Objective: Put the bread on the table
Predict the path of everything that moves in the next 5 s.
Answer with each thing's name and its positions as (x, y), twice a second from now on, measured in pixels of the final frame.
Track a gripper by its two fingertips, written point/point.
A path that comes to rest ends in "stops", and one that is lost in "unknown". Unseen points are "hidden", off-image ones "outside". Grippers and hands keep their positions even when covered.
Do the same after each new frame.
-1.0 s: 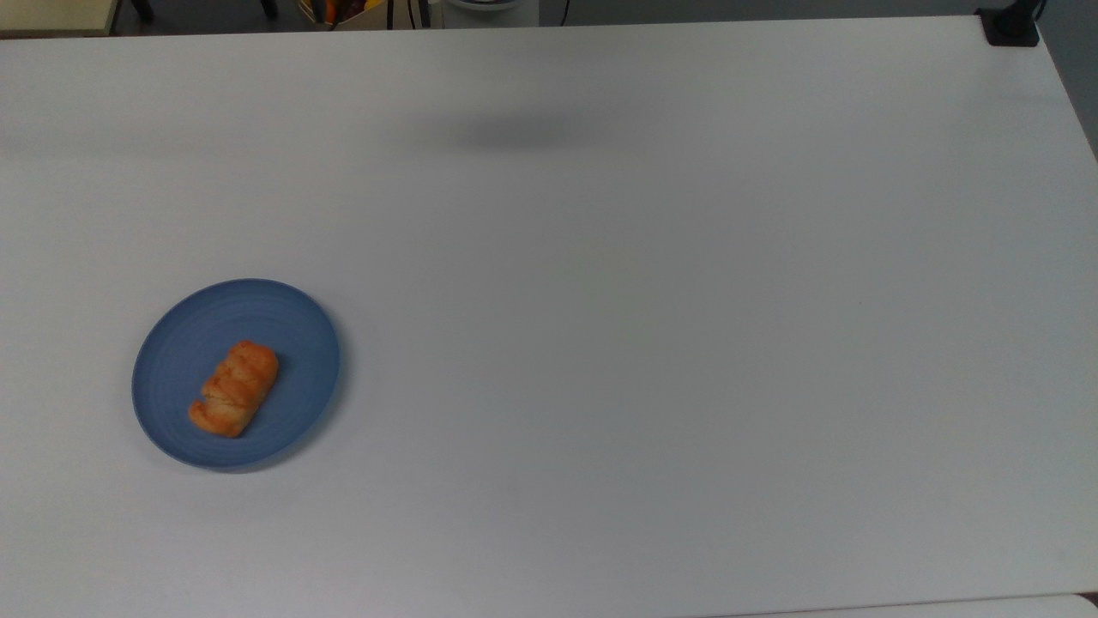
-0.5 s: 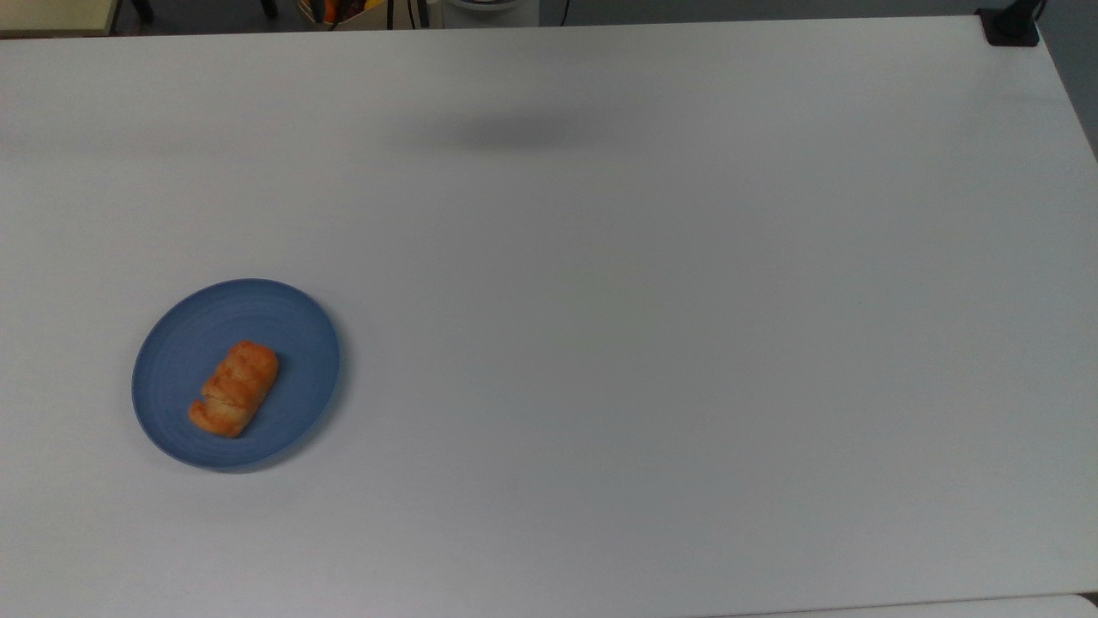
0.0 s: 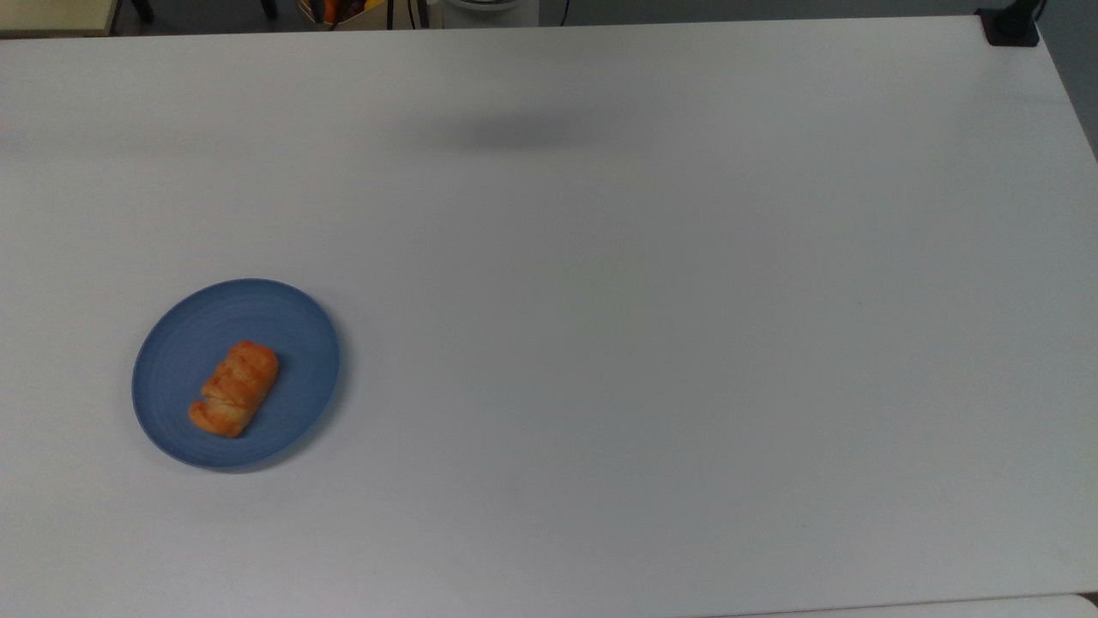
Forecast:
golden brown bread: (235, 390) (235, 390) (235, 390) (235, 390) (235, 390) (235, 390) (235, 390) (234, 391) (229, 392) (211, 370) (222, 334)
gripper: (324, 18)/(420, 22) (319, 17)/(413, 25) (270, 27)/(361, 46) (160, 142)/(243, 172) (130, 244)/(202, 281) (172, 336)/(236, 372) (189, 365)/(251, 400) (209, 377)/(256, 405) (221, 390)/(235, 399) (204, 383)/(212, 387) (208, 326)/(216, 330)

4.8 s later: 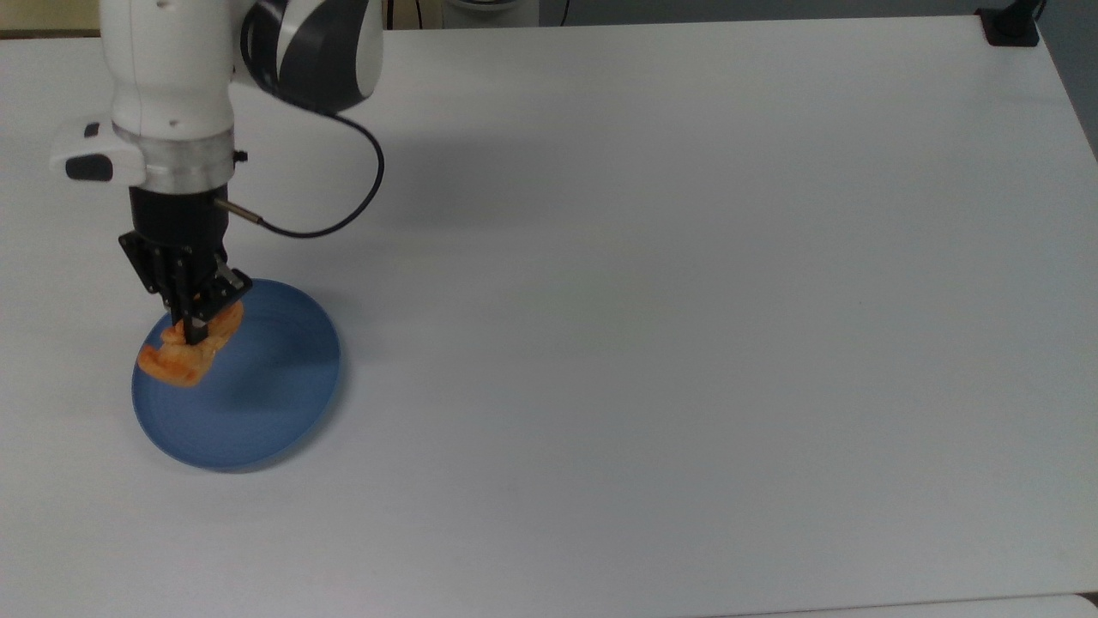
golden brown bread: (194, 338) (277, 325) (441, 294) (604, 257) (685, 207) (723, 161) (755, 142) (779, 141) stops
gripper: (187, 336)/(195, 341) (261, 323)/(270, 327) (435, 296)/(447, 298) (628, 258)/(641, 257) (680, 213)/(692, 212) (723, 159)/(734, 159) (752, 142)/(762, 142) (777, 142)/(789, 141) (786, 139)/(812, 138) (766, 128)/(832, 124) (742, 130)/(813, 128)

